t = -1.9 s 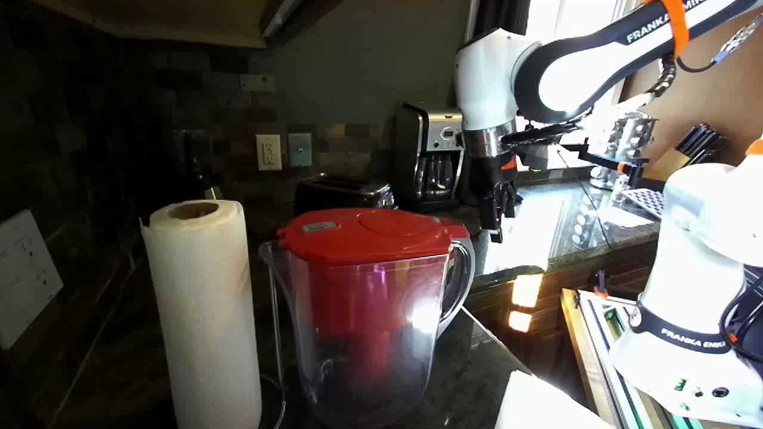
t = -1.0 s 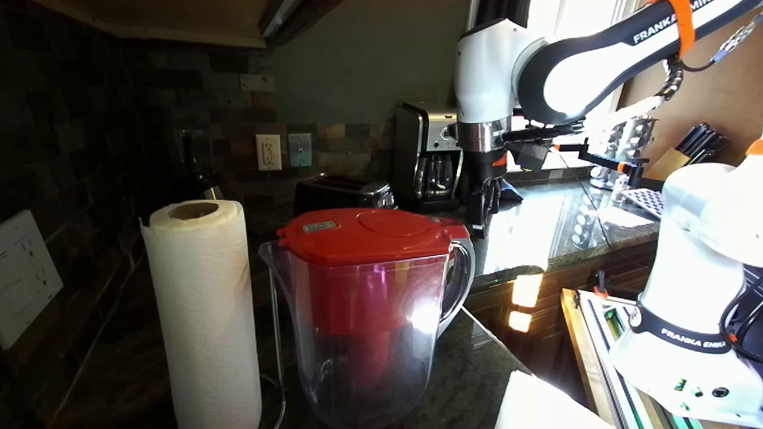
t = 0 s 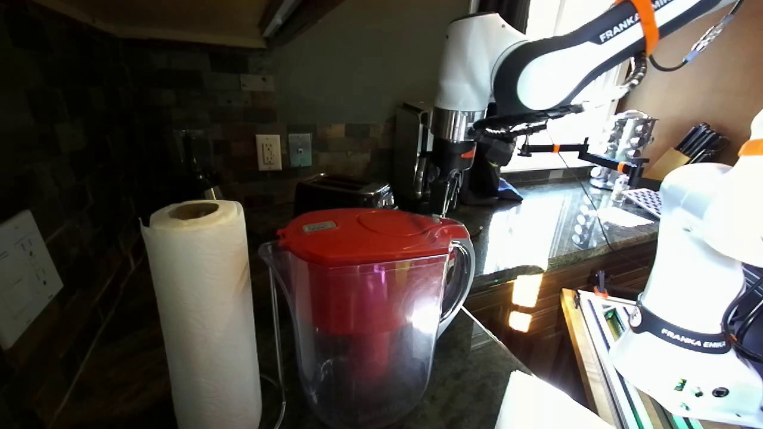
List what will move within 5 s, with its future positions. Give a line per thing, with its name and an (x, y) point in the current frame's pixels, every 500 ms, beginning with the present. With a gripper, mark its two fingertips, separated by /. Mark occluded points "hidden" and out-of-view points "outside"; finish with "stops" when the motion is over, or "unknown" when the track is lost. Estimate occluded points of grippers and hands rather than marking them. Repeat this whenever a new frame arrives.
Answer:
gripper: (448, 207)/(437, 225) (445, 188)/(440, 199) (441, 190)/(440, 200) (434, 195)/(440, 203) (429, 206)/(436, 213) (419, 213)/(427, 219) (412, 221)/(420, 225) (412, 226)/(420, 228) (409, 230)/(416, 231) stops

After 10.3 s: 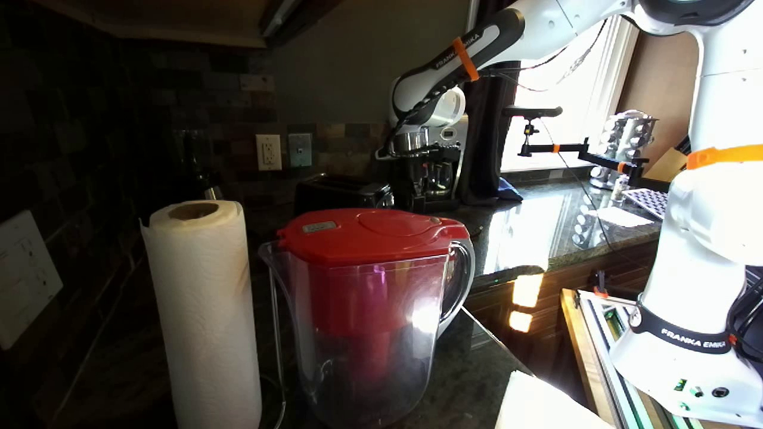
gripper: (419, 230)/(419, 230) (418, 228)/(420, 229) (414, 227)/(420, 230) (414, 234)/(420, 235) (415, 236)/(417, 236) (414, 233)/(416, 233) (413, 227)/(414, 227) (408, 227)/(408, 227) (406, 230)/(407, 231) (407, 235)/(415, 237) (405, 239)/(414, 242)

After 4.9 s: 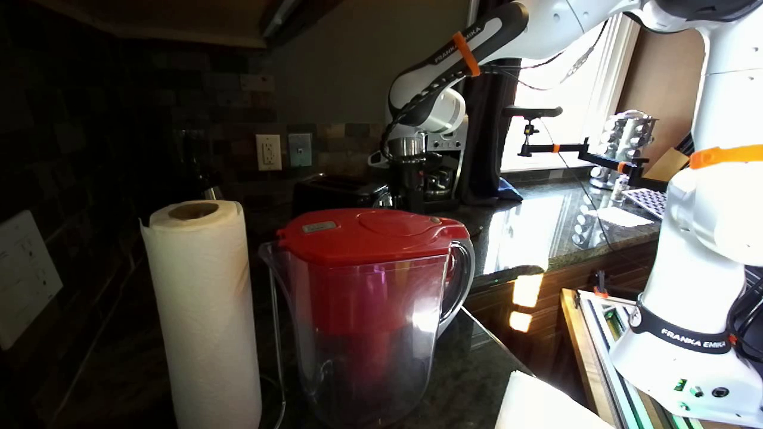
gripper: (406, 238)/(416, 240) (401, 243)/(405, 245) (399, 242)/(401, 243) (396, 234)/(398, 236) (405, 230)/(405, 231) (428, 229)/(426, 230) (438, 230)/(434, 232) (437, 229)/(434, 231) (435, 226)/(429, 229) stops

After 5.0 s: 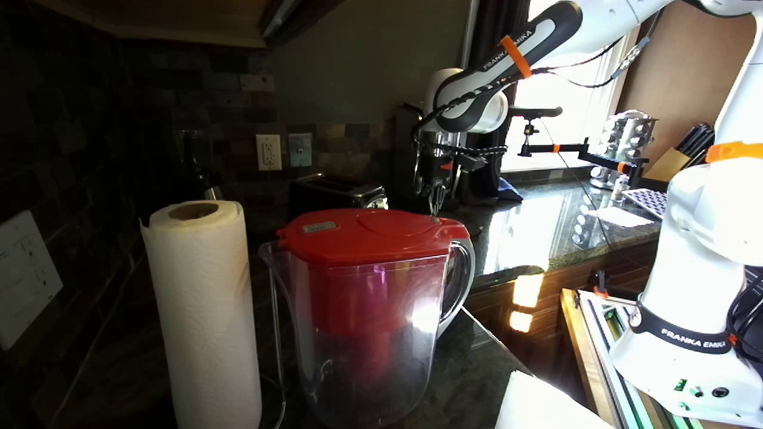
gripper: (430, 227)/(429, 227) (433, 221)/(432, 221) (436, 226)/(435, 226) (439, 220)/(437, 224) (446, 220)/(447, 220) (445, 227)/(444, 224) (443, 231)/(442, 228) (440, 233)/(438, 232) (436, 237)/(433, 238) (430, 232)/(429, 232) (429, 227)/(428, 228)

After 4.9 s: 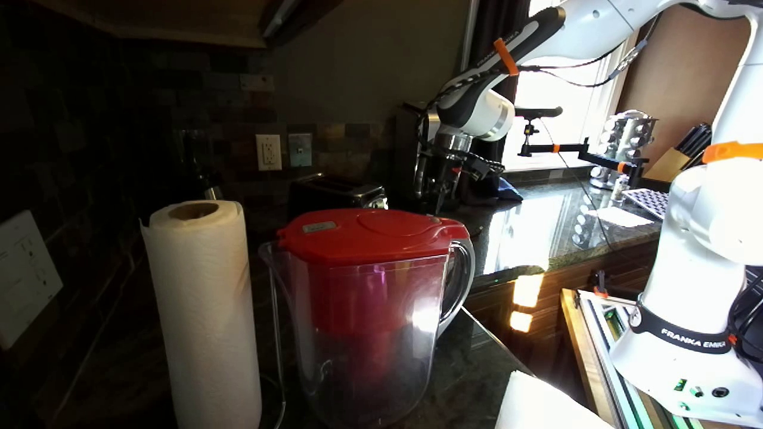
gripper: (429, 228)/(428, 228) (430, 226)/(428, 227) (433, 223)/(431, 223) (434, 219)/(432, 219) (430, 214)/(427, 215) (430, 215)/(427, 217) (433, 214)/(431, 214) (433, 212)/(431, 212) (436, 207)/(434, 206) (434, 201)/(432, 198) (433, 201)/(431, 199)

